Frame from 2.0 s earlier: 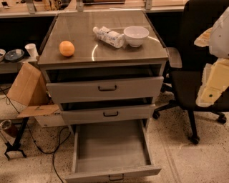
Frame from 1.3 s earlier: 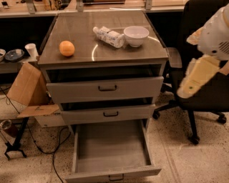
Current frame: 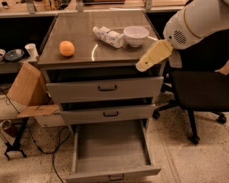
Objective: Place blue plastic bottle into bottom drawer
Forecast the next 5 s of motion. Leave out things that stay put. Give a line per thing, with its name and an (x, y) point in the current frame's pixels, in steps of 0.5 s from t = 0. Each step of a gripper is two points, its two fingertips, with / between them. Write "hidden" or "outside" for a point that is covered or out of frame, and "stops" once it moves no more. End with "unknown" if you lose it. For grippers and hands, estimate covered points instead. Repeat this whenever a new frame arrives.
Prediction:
clear plastic bottle with blue label: (109, 37) (109, 37) (109, 37) (109, 37) (109, 37) (109, 37) (109, 37) (109, 37) (109, 37) (108, 37) (102, 39)
white gripper with yellow fingers: (140, 68)/(165, 34) (127, 62)/(151, 30) (114, 54)/(136, 26) (101, 45)/(120, 21) (97, 42)/(114, 20) (97, 42)/(113, 21) (97, 42)/(112, 22) (98, 43)/(113, 24) (98, 45)/(112, 28) (98, 48)/(110, 32) (100, 48)/(106, 37)

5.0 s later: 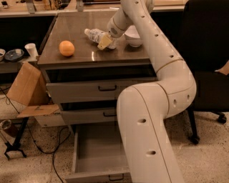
clear plastic bottle with blue label: (102, 39) (101, 36) (100, 30) (96, 21) (86, 15) (76, 10) (68, 7) (60, 3) (52, 0) hidden hidden
white gripper with yellow fingers: (100, 48)/(106, 37) (103, 44)/(109, 35) (103, 38)/(108, 29) (99, 30)/(105, 22) (91, 25)/(96, 15) (83, 21)/(88, 10) (75, 18)/(81, 8) (69, 15)/(75, 4) outside outside outside

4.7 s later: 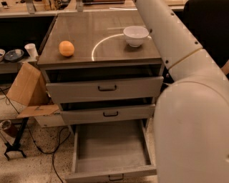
clear plastic bottle with blue label: hidden hidden hidden (103, 46) (109, 55) (121, 72) (120, 102) (112, 129) (109, 134) (109, 135) (101, 134)
white gripper with yellow fingers: outside outside outside (111, 60)/(116, 43) (117, 69)/(121, 51) (126, 87)/(130, 68) (126, 115)/(128, 98) (119, 140)/(120, 124) (116, 145)/(117, 129) (116, 145)/(117, 129) (108, 144)/(109, 129)

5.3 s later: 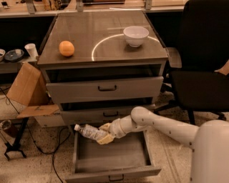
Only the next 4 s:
clear plastic bottle with blue label: (92, 133) (86, 134) (84, 137) (86, 138) (91, 139) (94, 140) (97, 142) (98, 145) (98, 152)
white gripper with yellow fingers: (99, 142)/(101, 129) (91, 142)/(94, 130) (88, 144)/(92, 134) (89, 145)/(93, 135) (93, 145)/(97, 137) (96, 146)/(100, 138) (98, 148)/(102, 140) (98, 149)/(103, 141) (97, 149)/(103, 140)

